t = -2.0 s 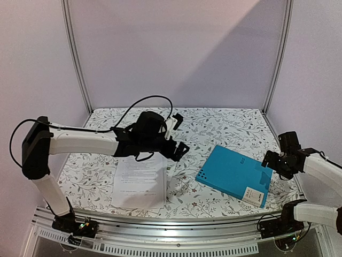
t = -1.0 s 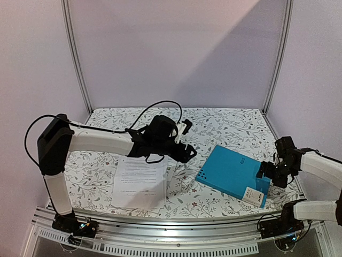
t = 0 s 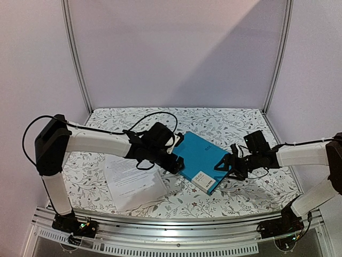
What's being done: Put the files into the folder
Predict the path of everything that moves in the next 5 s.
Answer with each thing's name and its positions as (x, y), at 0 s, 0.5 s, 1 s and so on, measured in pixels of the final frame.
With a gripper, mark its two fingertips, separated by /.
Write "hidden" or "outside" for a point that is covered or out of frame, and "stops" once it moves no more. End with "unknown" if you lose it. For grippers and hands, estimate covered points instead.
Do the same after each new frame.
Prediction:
blue folder with black interior: (198, 161) (194, 159) (195, 159) (202, 159) (206, 158) (206, 158) (206, 158) (206, 158) (208, 155) (209, 152) (209, 149)
robot's left gripper: (169, 158)/(183, 167) (152, 150)/(169, 151) (154, 156)/(170, 155) (170, 149)/(185, 148) (182, 134)/(196, 138) (193, 159)/(196, 176) (193, 170)/(193, 184) (193, 173)/(192, 184) (195, 170)/(195, 179) (196, 170)/(196, 171) (194, 167)/(194, 167)
robot's right gripper: (215, 168)/(226, 176) (218, 155)/(235, 158) (215, 149)/(232, 151) (215, 156)/(229, 159) (222, 160)/(236, 164) (225, 161)/(241, 165) (224, 162)/(240, 166) (223, 162)/(239, 166) (222, 162)/(238, 166) (221, 161)/(236, 166) (224, 146)/(238, 153)

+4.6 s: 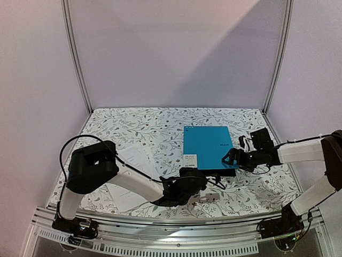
blue folder with black interior: (209, 150) (208, 149) (208, 147) (209, 145) (204, 145) (196, 146) (192, 147) (190, 149) (203, 154) (210, 163) (210, 165)
robot's left gripper: (196, 169)/(196, 169) (194, 165)/(194, 165) (194, 167)/(194, 167) (193, 144)/(201, 158) (161, 112)/(173, 112) (152, 117)/(162, 111) (145, 127)/(152, 121) (151, 138)/(154, 135) (168, 142)/(169, 141) (165, 149)/(177, 146) (143, 132)/(161, 135)
robot's right gripper: (223, 159)/(237, 165) (223, 145)/(236, 152) (222, 142)/(226, 146) (223, 132)/(224, 133) (197, 122)/(203, 125) (163, 132)/(170, 133) (163, 143)/(171, 143) (190, 131)/(200, 129) (207, 155)/(220, 152) (213, 150)/(226, 148) (216, 152)/(228, 152)

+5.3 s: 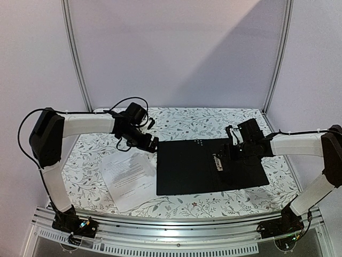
printed white sheet: (131, 178) (131, 178) (118, 174) (116, 172) stops
stack of white papers: (133, 177) (133, 177) (119, 173) (117, 171) stops
robot's left gripper: (142, 146)/(159, 150) (142, 168)/(157, 170) (125, 161)/(141, 165) (130, 117)/(151, 123) (168, 127)/(180, 130) (186, 160)/(193, 161) (185, 168)/(189, 168) stops
robot's right gripper: (217, 155)/(230, 154) (216, 158)/(229, 157) (216, 158)/(229, 157) (218, 155)/(228, 155) (215, 155)/(222, 155) (218, 165)/(222, 165) (218, 166)/(221, 166) (218, 167)/(221, 167) stops

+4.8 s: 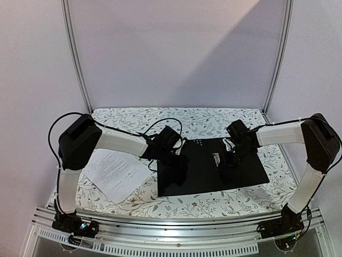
robot's left gripper: (185, 168)/(187, 168) (185, 168)/(187, 168) (186, 168)/(187, 168) (186, 168)/(188, 168) (186, 168)/(188, 168) (188, 168)/(189, 168) (188, 167)/(190, 168) (176, 138)/(193, 148) (161, 132)/(180, 143) (151, 129)/(171, 138) (152, 137)/(171, 147)
robot's right gripper: (220, 168)/(221, 168) (220, 168)/(221, 168) (219, 167)/(220, 167) (217, 166)/(218, 167) (217, 166)/(218, 166) (218, 163)/(219, 163) (216, 147)/(220, 149) (228, 146)/(239, 148) (247, 148)/(260, 150) (248, 155)/(263, 157) (248, 161)/(262, 165)

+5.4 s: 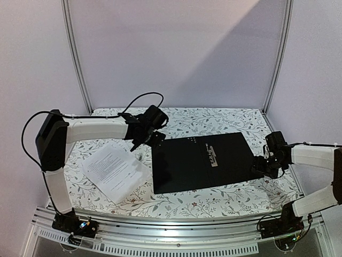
printed white sheet: (115, 172) (115, 172) (115, 172) (115, 172) (115, 172) (115, 172) (116, 170) (121, 165) (127, 159) (129, 147) (131, 132)
robot's left gripper: (138, 131)/(157, 140) (111, 137)/(130, 147) (102, 134)/(123, 137) (94, 149)/(114, 149) (92, 182)/(105, 172) (94, 190)/(104, 181) (96, 182)/(102, 175) (98, 169)/(103, 163) (107, 163)/(111, 159) (114, 146)/(114, 146) (119, 124)/(119, 124)
robot's right gripper: (251, 169)/(265, 173) (225, 154)/(240, 155) (179, 154)/(192, 151) (167, 154)/(177, 152) (142, 163)/(148, 162) (136, 168)/(142, 167) (137, 169)/(143, 168) (137, 169)/(143, 169) (138, 172)/(144, 171) (138, 173)/(145, 172) (171, 146)/(179, 147)

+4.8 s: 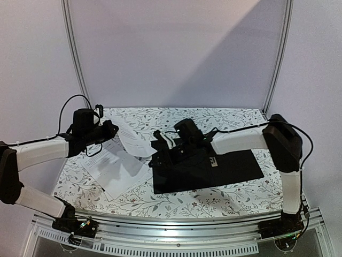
printed white sheet: (127, 137) (136, 126) (147, 128) (158, 129) (167, 131) (207, 129) (231, 143) (236, 151) (236, 155) (237, 159) (237, 161)
robot's left gripper: (118, 128)/(118, 128) (135, 122)/(135, 122) (148, 119)/(148, 119) (148, 123)/(148, 123) (139, 134)/(149, 136) (167, 150)/(175, 153) (173, 177)/(181, 181) (172, 173)/(180, 178) (167, 168)/(175, 173) stops
robot's right gripper: (151, 164)/(159, 162) (178, 135)/(184, 138) (176, 132)/(178, 135) (183, 140)/(183, 141) (190, 134)/(190, 135) (229, 133)/(229, 133) (253, 140)/(254, 140) (257, 153)/(257, 153) (253, 163)/(253, 163) (254, 163)/(255, 163) (256, 163)/(256, 163)

